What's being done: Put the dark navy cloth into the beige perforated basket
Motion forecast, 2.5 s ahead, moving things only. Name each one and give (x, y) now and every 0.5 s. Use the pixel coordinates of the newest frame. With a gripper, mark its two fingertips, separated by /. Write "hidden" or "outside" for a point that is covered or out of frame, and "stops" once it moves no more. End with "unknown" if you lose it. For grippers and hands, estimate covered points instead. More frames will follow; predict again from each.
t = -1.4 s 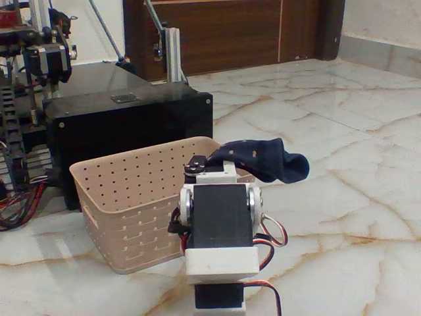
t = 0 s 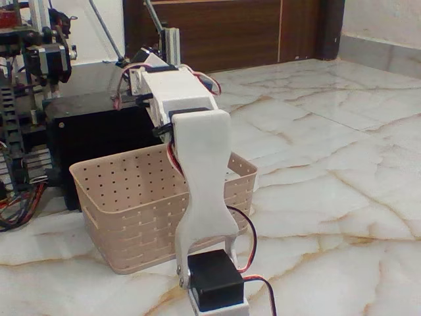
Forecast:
dark navy cloth: (185, 80) (164, 136) (142, 192) (137, 203) stops
robot gripper: (155, 72)/(164, 70) (152, 81)/(168, 77) (149, 90)/(172, 84) (175, 112)/(194, 109) (204, 153)/(217, 150) (208, 166)/(220, 163)

